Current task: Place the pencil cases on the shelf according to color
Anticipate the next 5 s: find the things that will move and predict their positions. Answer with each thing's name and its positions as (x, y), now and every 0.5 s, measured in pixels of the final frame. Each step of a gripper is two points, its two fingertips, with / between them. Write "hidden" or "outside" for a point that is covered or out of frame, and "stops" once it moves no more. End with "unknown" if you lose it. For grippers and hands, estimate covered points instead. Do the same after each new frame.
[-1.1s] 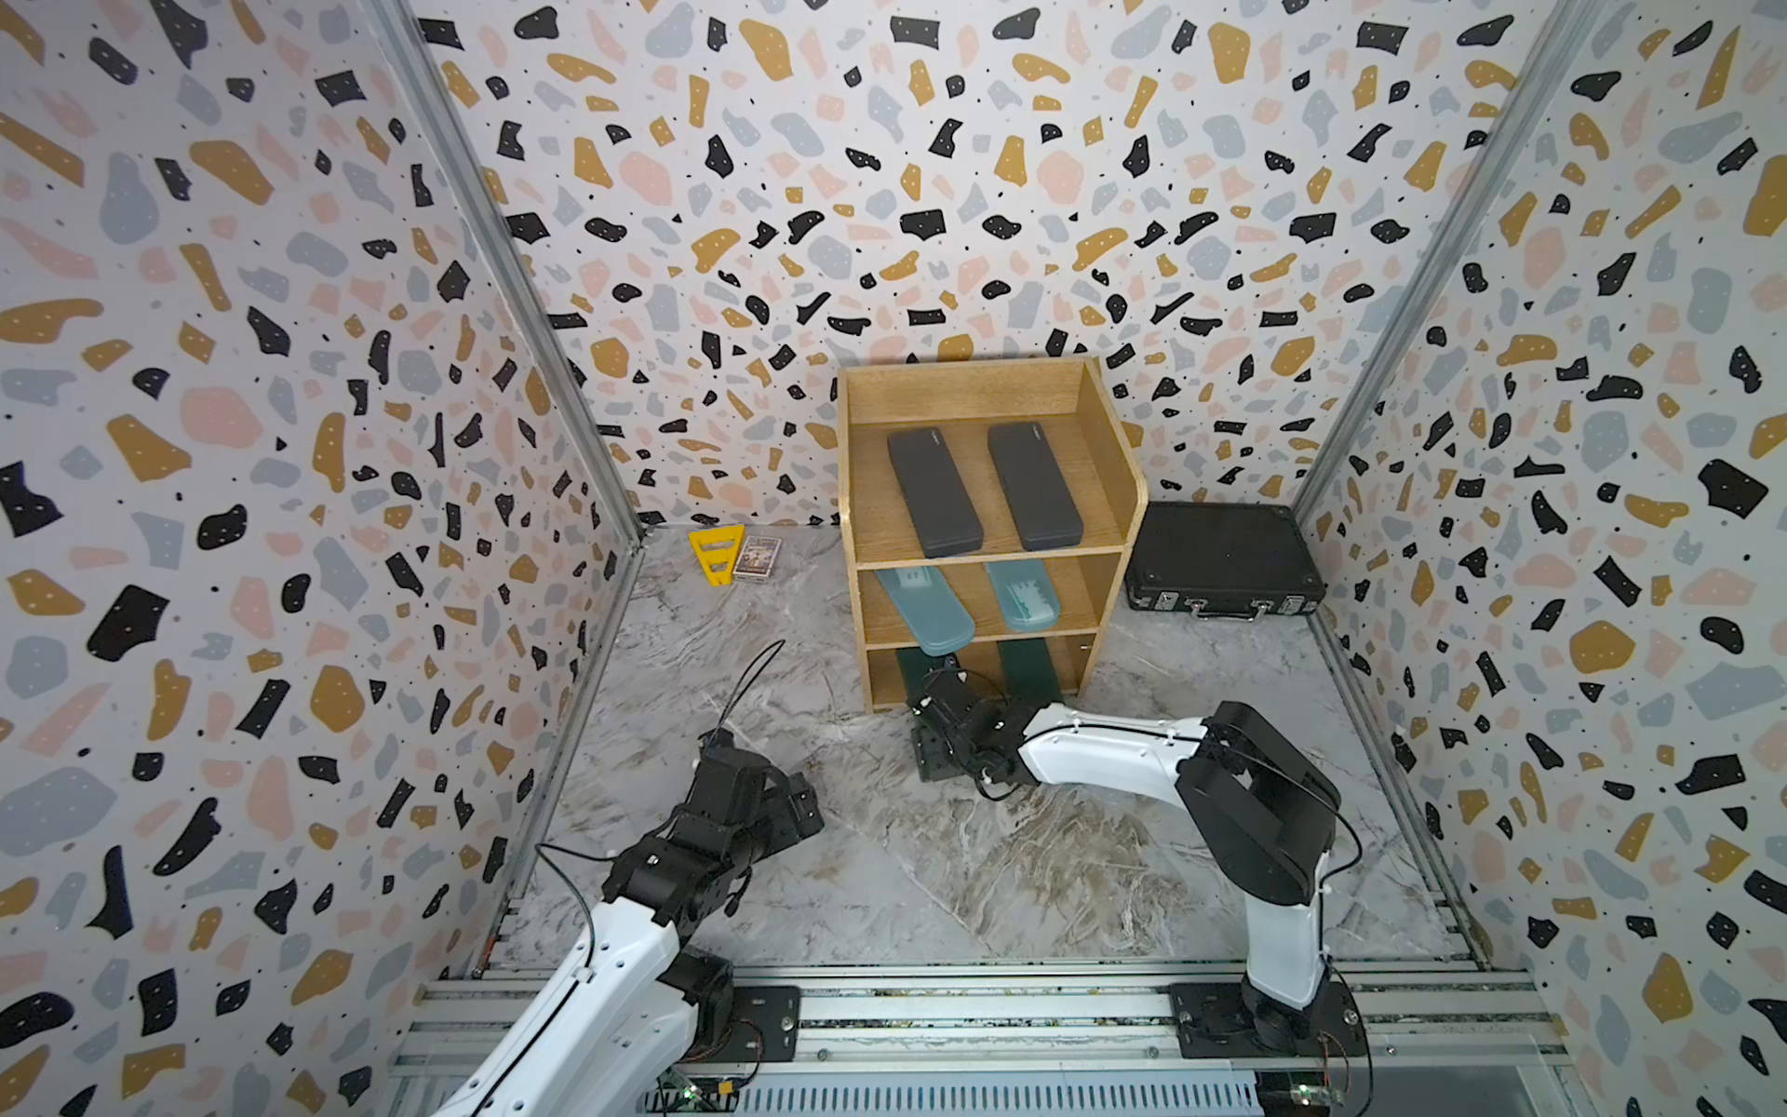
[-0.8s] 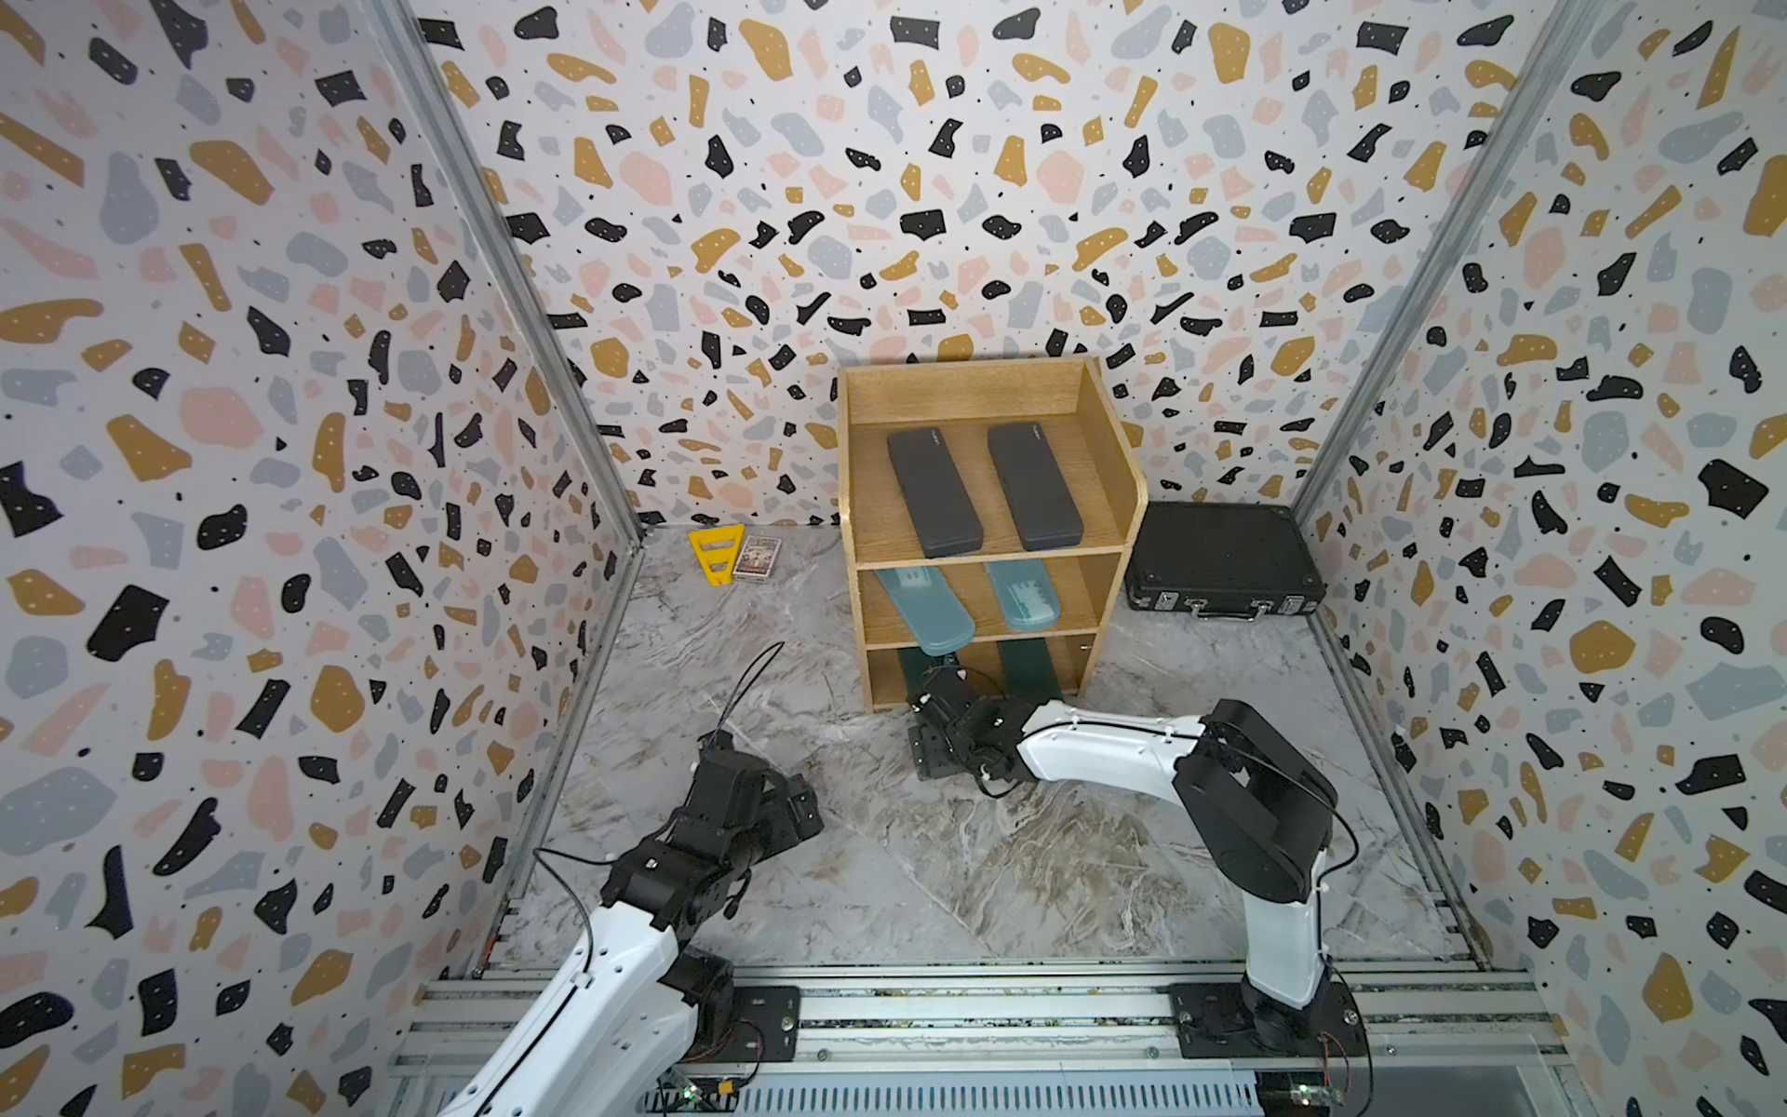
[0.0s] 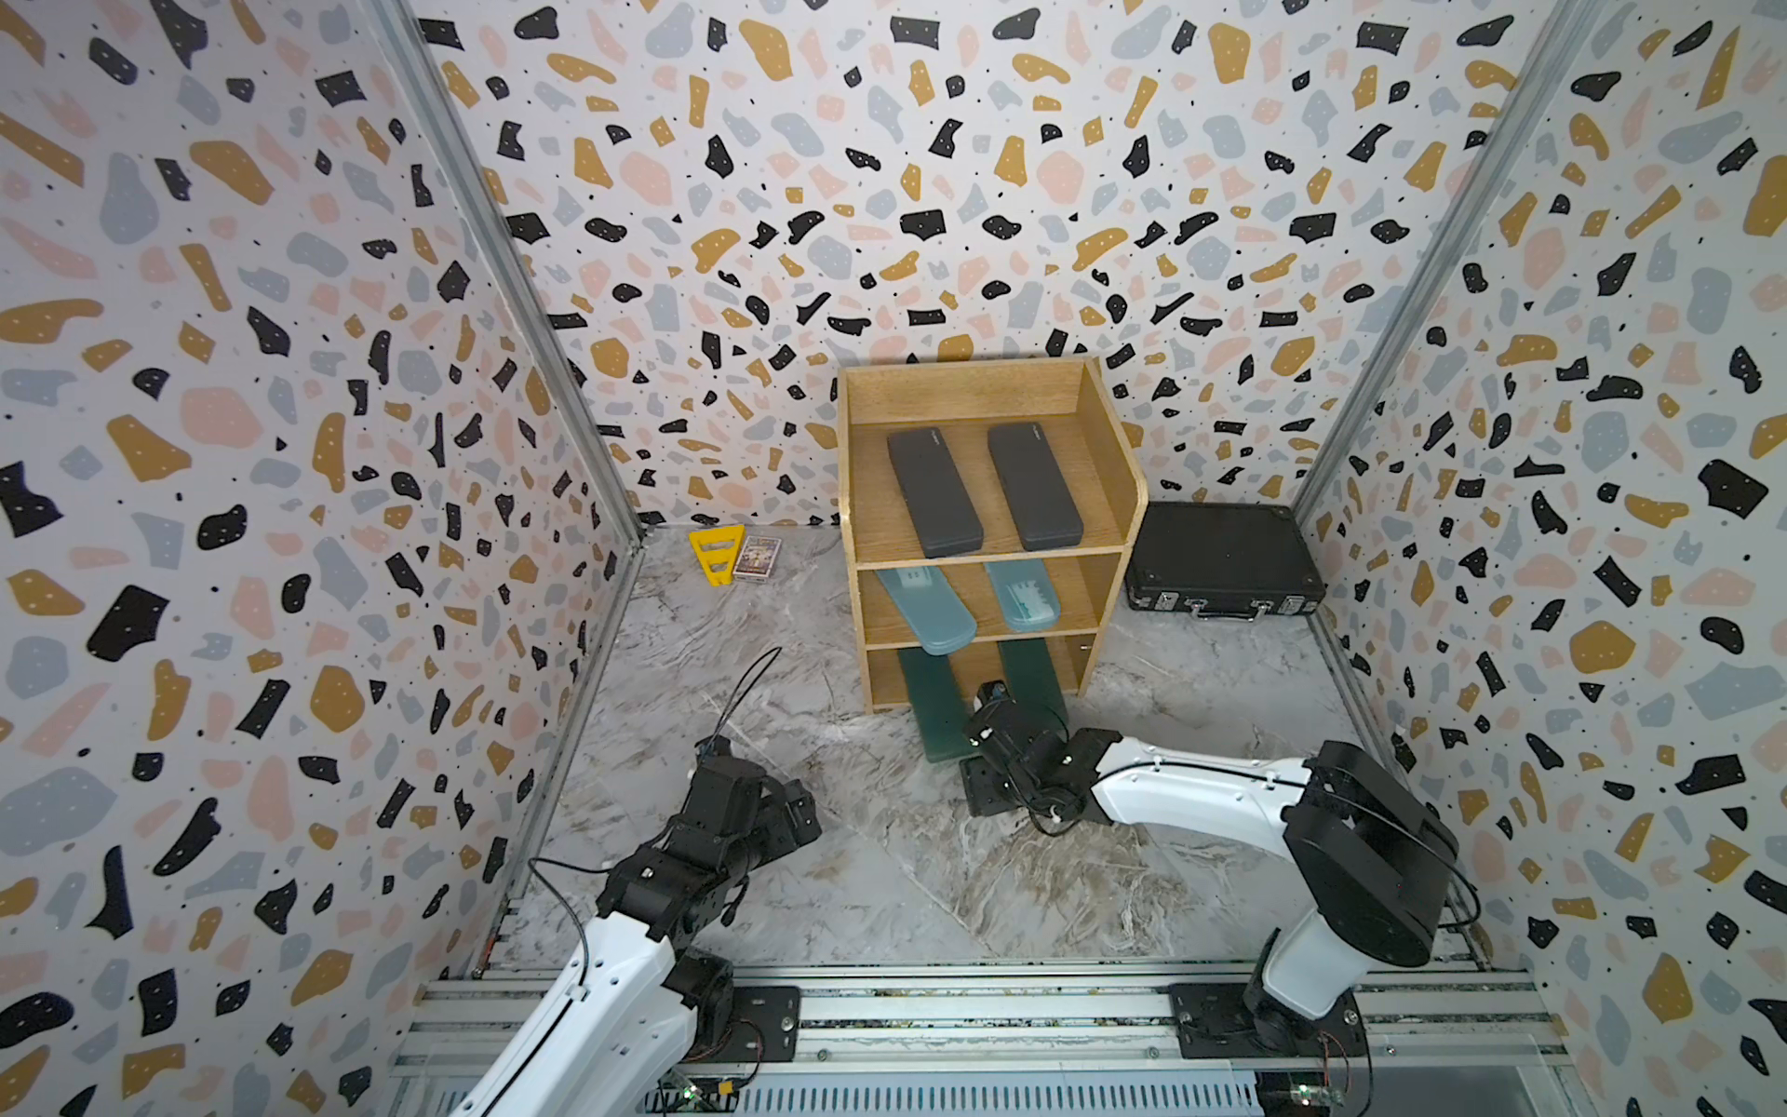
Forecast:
left gripper: (799, 787)/(815, 832) (799, 786)/(816, 831) (799, 784)/(818, 829) (799, 782)/(820, 827) (799, 780)/(819, 822) (794, 773)/(816, 817) (791, 765)/(815, 809) (747, 742)/(790, 743) (688, 730)/(787, 727) (687, 708)/(782, 703) (689, 701)/(784, 696)
right gripper: (974, 810)/(969, 774) (975, 811)/(970, 775) (982, 803)/(977, 768) (989, 795)/(984, 761) (1018, 777)/(1014, 745) (1025, 767)/(1023, 736) (1029, 769)/(1026, 736) (1089, 796)/(1086, 758) (1144, 731)/(1243, 715) (1166, 708)/(1267, 702) (1185, 701)/(1283, 706)

